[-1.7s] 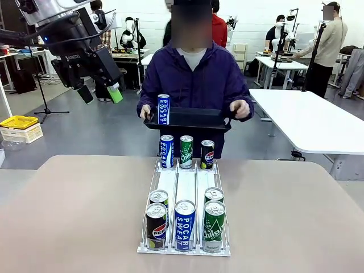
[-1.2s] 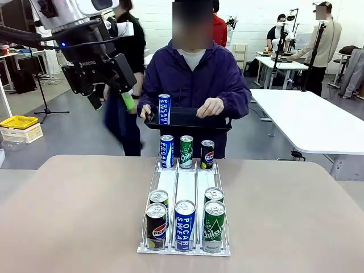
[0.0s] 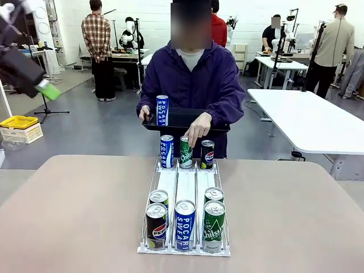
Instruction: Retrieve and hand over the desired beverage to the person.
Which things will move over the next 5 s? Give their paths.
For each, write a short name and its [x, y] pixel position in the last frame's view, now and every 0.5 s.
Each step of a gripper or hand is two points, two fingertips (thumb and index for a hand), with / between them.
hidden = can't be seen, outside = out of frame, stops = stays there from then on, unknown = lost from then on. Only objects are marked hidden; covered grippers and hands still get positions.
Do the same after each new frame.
green Chilsung Cider can: [186, 152] [187, 144] [188, 136] [192, 110] [192, 104] [190, 115] [188, 138] [187, 152] stops
hand on the right: [185, 135]/[190, 146] [186, 127]/[191, 137] [187, 118]/[193, 128] [191, 90]/[198, 100] [191, 84]/[199, 94] [189, 96]/[196, 106] [187, 121]/[193, 131] [193, 127]/[200, 137] [214, 117]/[220, 127] [222, 117]/[225, 127] [221, 118]/[225, 128]
robot's left gripper: [56, 97]/[39, 96] [11, 88]/[2, 95] [10, 75]/[3, 87] stops
robot's right gripper: outside outside outside outside outside outside outside outside outside [354, 114]/[331, 116] [274, 155]/[241, 156]

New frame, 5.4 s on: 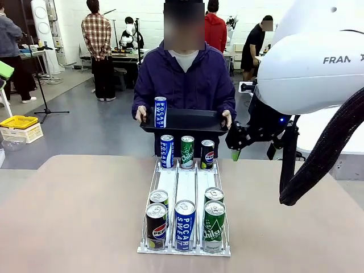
black serving tray: [184, 121] [188, 119] stops
blue Pocari Sweat can: [160, 112] [164, 110] stops
hand on the left: [145, 115]/[141, 122] [149, 113]/[144, 121] stops
hand on the right: [224, 115]/[228, 126] [229, 112]/[233, 122] [230, 111]/[232, 122] outside outside outside outside outside outside outside outside
robot's right gripper: [268, 159]/[234, 159] [265, 160]/[231, 160] [262, 163]/[228, 164] [237, 189]/[200, 187] [228, 190]/[192, 186] [227, 190]/[191, 186] [230, 195]/[193, 191] [236, 209]/[200, 207] [235, 211]/[200, 208] [236, 210]/[201, 208] [236, 212]/[202, 211]

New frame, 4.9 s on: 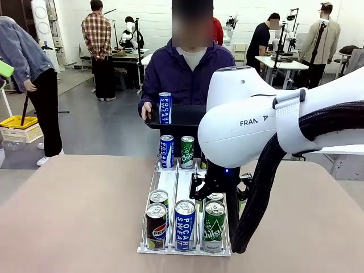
black serving tray: [189, 118] [189, 118] [189, 118] [189, 117] [188, 116] [188, 116] [186, 115] [184, 127] [181, 142] [178, 144] [177, 145]
blue Pocari Sweat can: [165, 108] [165, 108] [165, 108] [165, 108] [165, 107] [164, 107] [160, 105] [153, 116] [146, 130] [143, 133] [142, 134]
green Chilsung Cider can: [213, 212] [213, 212] [214, 211] [219, 210] [224, 209] [227, 196] [227, 135] [224, 110] [220, 110] stops
hand on the left: [150, 111]/[146, 119] [150, 111]/[146, 119] [150, 111]/[146, 119] [150, 109]/[145, 117] [150, 107]/[145, 115] [149, 105]/[144, 114] [145, 104]/[142, 113] [136, 113]/[134, 125] [127, 126]/[127, 139] [123, 130]/[124, 142] [123, 130]/[123, 142]
hand on the right: outside outside outside outside outside outside [238, 106]/[241, 117] [236, 117]/[240, 130] [232, 129]/[237, 144] [230, 133]/[235, 147] [230, 135]/[234, 148]
robot's right gripper: [236, 211]/[202, 210] [236, 215]/[201, 215] [227, 221]/[209, 221] [218, 221]/[214, 221] [227, 219]/[206, 221] [250, 193]/[222, 193] [250, 116]/[221, 114] [235, 99]/[211, 96] stops

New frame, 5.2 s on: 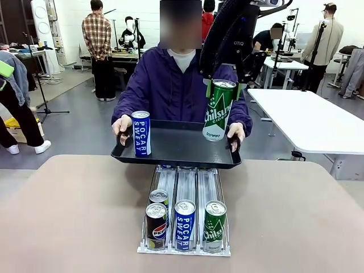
black serving tray: [176, 145] [179, 145] [181, 145] [183, 146] [183, 145] [184, 143] [183, 143] [183, 147] [188, 141] [208, 130] [228, 119]
blue Pocari Sweat can: [142, 134] [144, 133] [145, 133] [147, 133] [147, 133] [147, 131] [148, 130] [149, 135] [155, 131] [184, 120] [213, 110]
green Chilsung Cider can: [218, 110] [217, 110] [215, 110] [213, 110] [206, 123] [203, 131] [204, 134] [204, 140] [209, 134] [229, 121] [249, 108]
hand on the left: [123, 130]/[123, 142] [125, 129]/[125, 142] [127, 129]/[127, 141] [129, 128]/[129, 141] [129, 128]/[129, 141] [129, 127]/[129, 140] [129, 127]/[129, 139] [130, 130]/[130, 143] [135, 126]/[135, 140] [161, 119]/[163, 132] [187, 113]/[191, 125]
hand on the right: [230, 135]/[234, 148] [232, 135]/[237, 149] [234, 135]/[239, 149] [237, 135]/[241, 150] [237, 135]/[241, 149] [237, 133]/[242, 147] [236, 134]/[241, 146] [236, 137]/[240, 150] [237, 132]/[241, 144] [243, 118]/[248, 128] [249, 105]/[254, 111]
robot's right gripper: [234, 100]/[210, 97] [234, 100]/[210, 97] [234, 101]/[210, 98] [228, 102]/[207, 98] [217, 115]/[199, 113] [213, 123]/[195, 122] [219, 121]/[193, 121] [221, 118]/[191, 118] [222, 113]/[192, 112] [276, 73]/[240, 74] [336, 106]/[306, 110]

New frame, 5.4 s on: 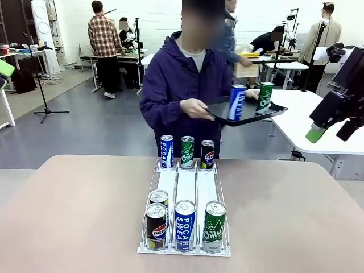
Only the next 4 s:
black serving tray: [245, 110] [270, 108] [291, 111] [304, 115] [320, 125] [322, 126] stops
blue Pocari Sweat can: [237, 102] [275, 102] [304, 106] [324, 111] [339, 122] [342, 123] stops
green Chilsung Cider can: [264, 98] [288, 97] [300, 98] [309, 102] [322, 111] [326, 113] stops
hand on the left: [208, 107]/[214, 119] [249, 111]/[254, 119] [289, 118]/[289, 123] [314, 122]/[314, 129] [334, 135]/[332, 140] [337, 136]/[335, 142] stops
hand on the right: [254, 94]/[259, 98] [264, 94]/[268, 97] [279, 98]/[282, 98] [284, 102]/[287, 102] [296, 111]/[299, 112] stops
robot's right gripper: [341, 139]/[311, 140] [340, 139]/[310, 140] [340, 139]/[310, 140] [340, 139]/[310, 140] [358, 131]/[331, 130] outside outside outside outside

